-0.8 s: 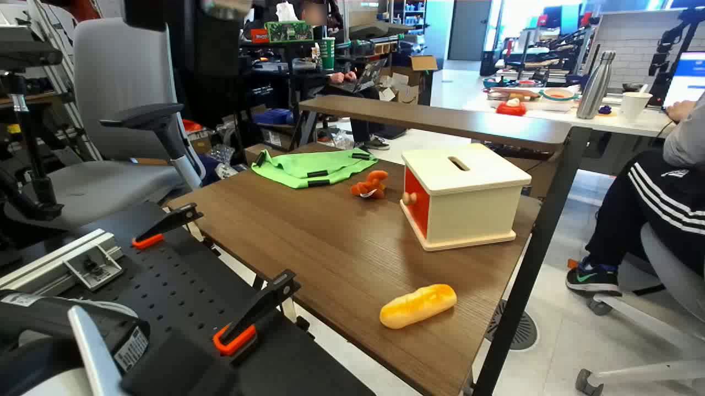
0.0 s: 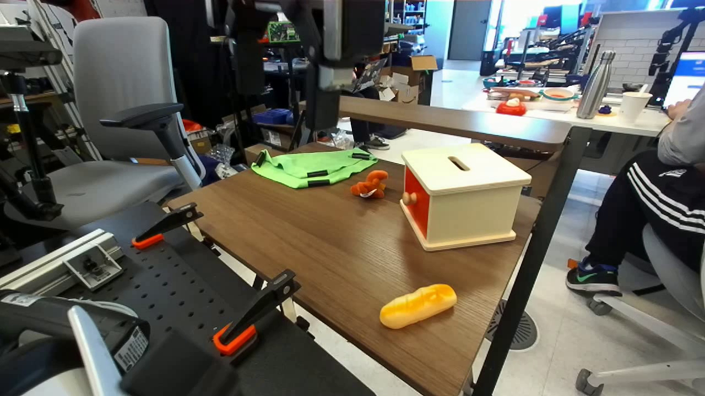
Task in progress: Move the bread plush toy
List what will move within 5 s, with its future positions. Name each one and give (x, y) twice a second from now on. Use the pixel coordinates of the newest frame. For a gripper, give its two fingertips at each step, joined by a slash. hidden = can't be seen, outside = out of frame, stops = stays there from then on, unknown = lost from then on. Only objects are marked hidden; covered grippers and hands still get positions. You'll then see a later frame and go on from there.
bread plush toy: (419, 306) (419, 306) (419, 306) (419, 306) (419, 306) (420, 309) (403, 293) (348, 246) (311, 197) (305, 179) (319, 192)
gripper: (319, 127)/(253, 96) (371, 202)/(307, 166) (416, 267)/(353, 219) (447, 309)/(386, 257) (441, 334)/(388, 285) (424, 334)/(399, 312) (408, 315)/(388, 298) (345, 265)/(326, 254) (302, 197)/(286, 192) (306, 186)/(291, 183) (321, 205)/(308, 201)

